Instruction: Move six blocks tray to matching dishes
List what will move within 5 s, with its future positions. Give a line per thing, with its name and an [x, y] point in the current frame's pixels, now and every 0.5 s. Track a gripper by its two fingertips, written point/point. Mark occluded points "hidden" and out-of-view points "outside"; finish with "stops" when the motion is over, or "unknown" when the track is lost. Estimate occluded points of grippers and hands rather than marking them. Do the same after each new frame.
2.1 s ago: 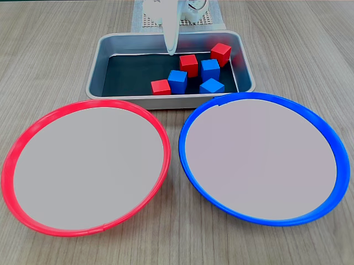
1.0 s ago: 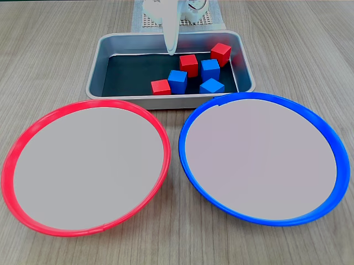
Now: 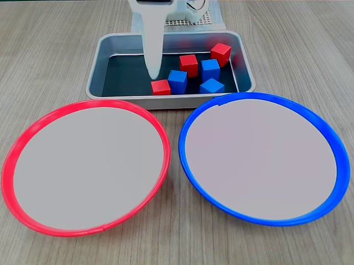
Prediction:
red block: [161, 89] [160, 86] [158, 81] [91, 103] [100, 195] stops
blue block: [178, 82] [178, 82] [178, 82] [178, 82] [178, 82] [178, 82] [178, 73] [187, 47] [224, 97] [261, 147] [283, 177]
white robot gripper: [153, 75]/[154, 78] [152, 78]/[162, 91] [154, 74]/[165, 85] [93, 100]/[96, 110] [128, 70]/[136, 73] [148, 74]/[167, 79] [165, 68]/[192, 74] [169, 35]/[191, 41] [172, 41]/[186, 45] [176, 47]/[182, 50] [178, 52]/[179, 57]

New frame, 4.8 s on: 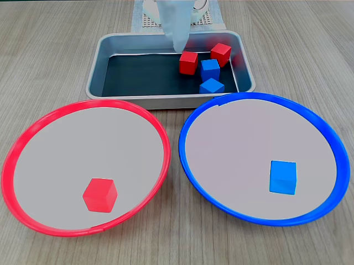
red block: [189, 63] [189, 63] [187, 60] [137, 75] [118, 138] [109, 169] stops
blue block: [212, 89] [212, 89] [212, 89] [212, 89] [212, 89] [212, 89] [212, 89] [202, 84] [225, 66] [262, 161] [261, 162]
white robot gripper: [178, 51]/[179, 52] [179, 55]/[180, 63] [184, 56]/[185, 66] [141, 71]/[136, 82] [104, 105]/[100, 128] [148, 61]/[155, 65] [192, 73]/[218, 84] [192, 83]/[212, 91] [210, 65]/[236, 72] [219, 110]/[253, 117] [182, 48]/[197, 55]

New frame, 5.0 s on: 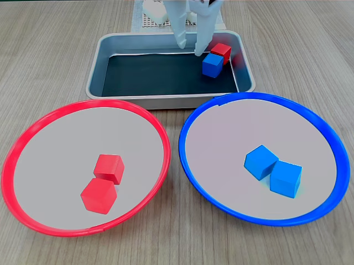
blue block: [212, 65] [208, 64] [202, 60] [197, 54] [228, 119] [248, 166] [257, 184] stops
red block: [221, 55] [221, 55] [220, 55] [220, 55] [220, 55] [220, 55] [220, 55] [220, 55] [218, 55] [212, 51] [152, 65]
white robot gripper: [182, 48]/[197, 55] [188, 57]/[211, 66] [189, 59]/[213, 69] [186, 56]/[208, 65] [208, 106]/[236, 114] [195, 68]/[209, 72] [196, 52]/[213, 58] [201, 54]/[225, 63] [203, 57]/[226, 65] [201, 55]/[220, 60] [141, 71]/[165, 77]

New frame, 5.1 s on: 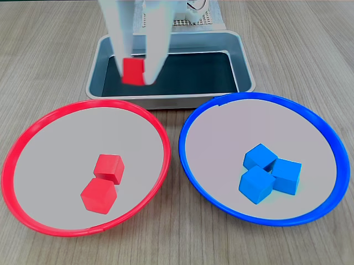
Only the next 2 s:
red block: [109, 169] [116, 175] stops
red block: [134, 71] [72, 186] stops
white robot gripper: [123, 78]/[148, 84] [66, 108]/[87, 120] [161, 31]/[163, 24] [171, 54]/[171, 51] [172, 54]/[172, 50]

